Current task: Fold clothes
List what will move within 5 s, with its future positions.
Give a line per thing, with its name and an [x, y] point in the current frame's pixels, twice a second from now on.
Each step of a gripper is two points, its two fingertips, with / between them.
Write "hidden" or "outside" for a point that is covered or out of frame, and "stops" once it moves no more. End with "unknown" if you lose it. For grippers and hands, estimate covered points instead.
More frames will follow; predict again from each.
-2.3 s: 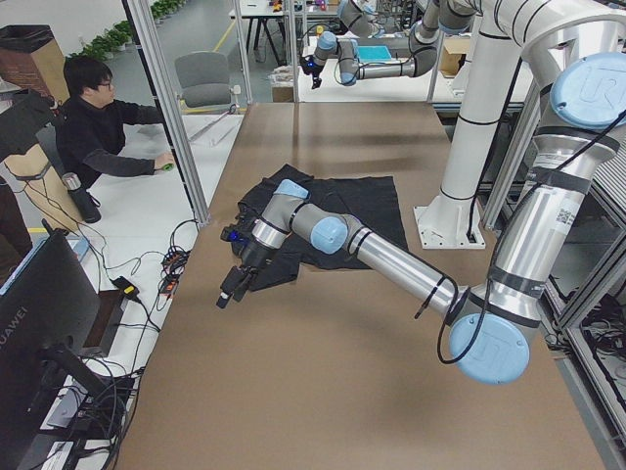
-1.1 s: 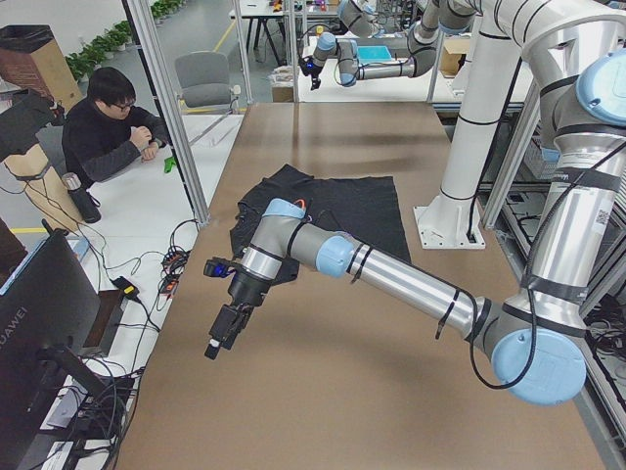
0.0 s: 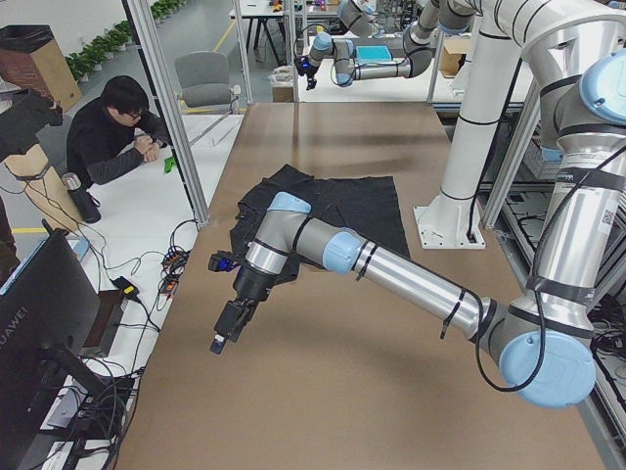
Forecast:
left gripper: [214, 352]/[220, 349] [222, 330]/[227, 327] [230, 308]/[235, 305] [238, 286]/[242, 283] [234, 284]/[238, 282] [228, 283]/[233, 284] [227, 281]/[232, 282] [226, 280]/[231, 281] [225, 279]/[230, 280] stops
right gripper: [307, 90]/[314, 87] [302, 99]/[308, 96] [297, 108]/[303, 104] [292, 117]/[297, 113] [288, 130]/[293, 126] [285, 143]/[290, 140] [286, 154]/[291, 151] [287, 165]/[291, 161] [287, 167]/[291, 165] stops

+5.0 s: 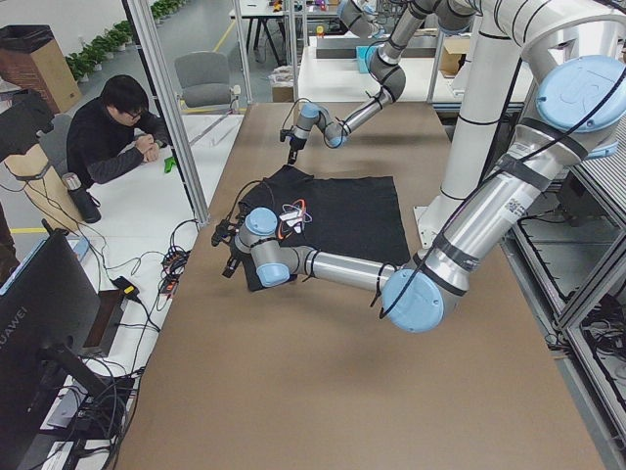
left gripper: [224, 275]/[229, 276] [223, 273]/[228, 274] [223, 272]/[228, 273] [223, 272]/[227, 273] [222, 271]/[227, 272] [221, 271]/[226, 272] [226, 270]/[230, 271] [232, 270]/[237, 271] [248, 278]/[254, 279] [251, 284]/[256, 286] [246, 289]/[252, 291]
right gripper: [289, 166]/[291, 166] [284, 160]/[287, 160] [279, 161]/[282, 161] [279, 170]/[282, 170] [281, 179]/[284, 179] [281, 182]/[285, 182] [278, 181]/[281, 180] [274, 178]/[278, 177] [273, 171]/[277, 170] stops

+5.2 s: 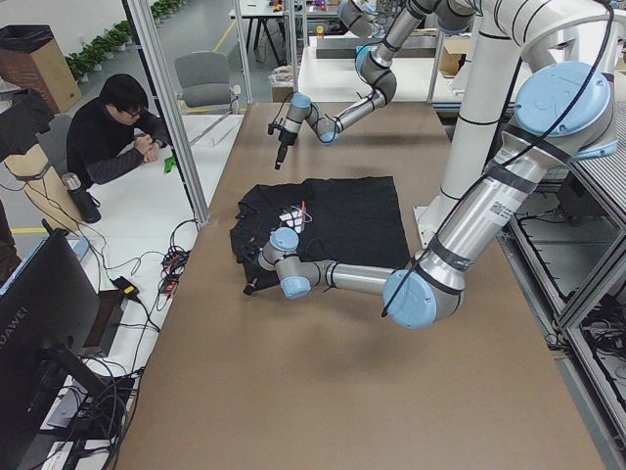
left gripper: [245, 292]/[249, 294] [247, 287]/[252, 289] [250, 282]/[254, 284] [256, 263]/[260, 265] [265, 236]/[269, 237] [272, 216]/[276, 217] [276, 219]/[281, 220] [281, 222]/[286, 223] [289, 226]/[295, 227] [318, 241]/[327, 240] [347, 256]/[358, 253]
right gripper: [275, 169]/[279, 168] [275, 170]/[279, 169] [276, 170]/[280, 169] [275, 170]/[279, 169] [274, 170]/[278, 169] [275, 169]/[279, 168] [281, 166]/[285, 165] [287, 163]/[291, 162] [295, 159]/[299, 159] [320, 152]/[324, 152] [344, 145]/[348, 145]

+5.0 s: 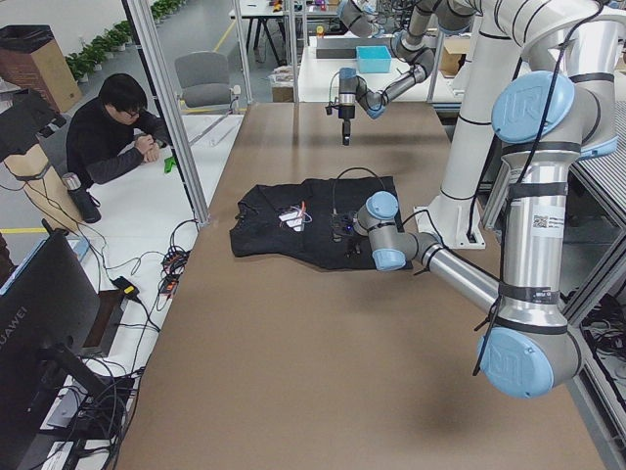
left gripper: [347, 256]/[358, 253] [360, 258]/[371, 255] [372, 261]/[384, 258] [374, 262]/[386, 259] [374, 263]/[386, 260] [374, 263]/[386, 260] [380, 265]/[392, 263] [392, 267]/[402, 267] [403, 270]/[412, 272] [410, 272]/[417, 275] [411, 273]/[416, 276]
right gripper: [344, 145]/[348, 145] [360, 157]/[364, 158] [375, 169]/[380, 171] [379, 173]/[385, 175] stops

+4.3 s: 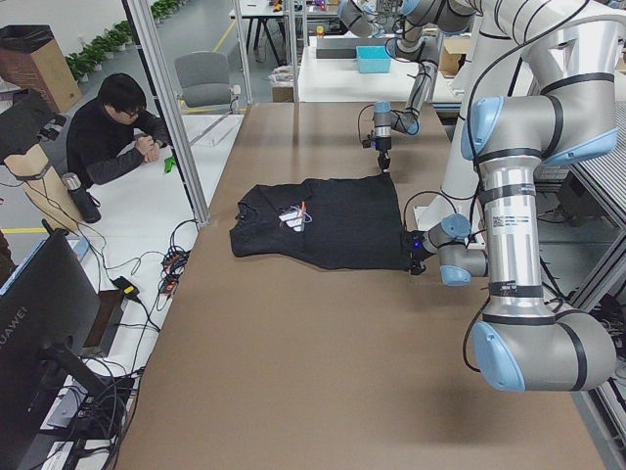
black T-shirt: [325, 223] [325, 223] [325, 223] [324, 220] [324, 217] [339, 211] [349, 208] [360, 205] [348, 212] [341, 212] [336, 211]
left gripper: [410, 271]/[418, 274] [410, 273]/[417, 275] [411, 272]/[415, 274] [408, 252]/[412, 255] [405, 232]/[409, 235] [409, 214]/[412, 217] [406, 211]/[409, 214] [403, 209]/[406, 212] [374, 220]/[377, 223] [352, 228]/[355, 231] [331, 236]/[335, 238]
right gripper: [382, 173]/[385, 173] [382, 173]/[385, 173] [382, 173]/[385, 173] [385, 168]/[388, 168] [388, 164]/[391, 163] [389, 140]/[392, 139] [384, 134]/[387, 133] [378, 128]/[381, 127] [352, 134]/[355, 133] [336, 138]/[339, 138] [322, 141]/[325, 141]

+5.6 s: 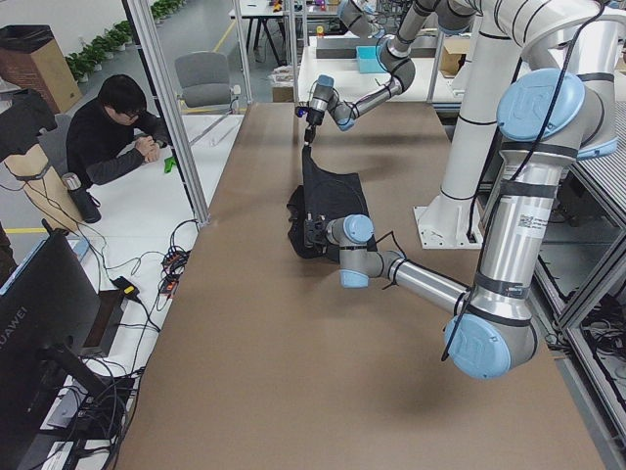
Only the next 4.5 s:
left gripper: [307, 245]/[311, 247] [303, 241]/[311, 243] [299, 237]/[311, 239] [296, 234]/[309, 236] [293, 233]/[305, 234] stops
right gripper: [305, 146]/[308, 146] [303, 147]/[307, 148] [301, 148]/[306, 151] [310, 153]/[315, 155] [325, 159]/[330, 161] [338, 165]/[343, 166] [349, 171]/[352, 171] [354, 174]/[357, 174] stops

